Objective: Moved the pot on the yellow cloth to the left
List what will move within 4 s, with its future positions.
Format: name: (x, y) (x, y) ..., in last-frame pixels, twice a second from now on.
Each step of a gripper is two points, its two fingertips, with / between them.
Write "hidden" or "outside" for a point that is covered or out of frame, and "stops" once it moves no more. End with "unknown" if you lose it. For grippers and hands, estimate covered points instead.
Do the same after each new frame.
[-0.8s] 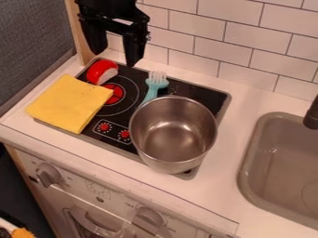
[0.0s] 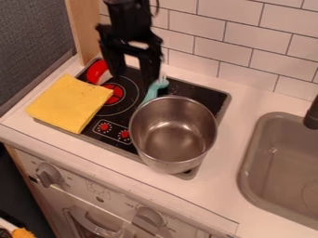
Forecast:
steel pot: (173, 134) (173, 134) (171, 134) (170, 135) (170, 135) (168, 135) (158, 140) (121, 95) (57, 88)
black robot gripper: (117, 75)/(150, 85) (118, 83)/(147, 97) (123, 88)/(149, 105) (125, 94)/(150, 110) (114, 96)/(139, 112) (118, 115)/(134, 136) (122, 128)/(126, 131) (82, 86)/(86, 88) (21, 83)/(25, 85)

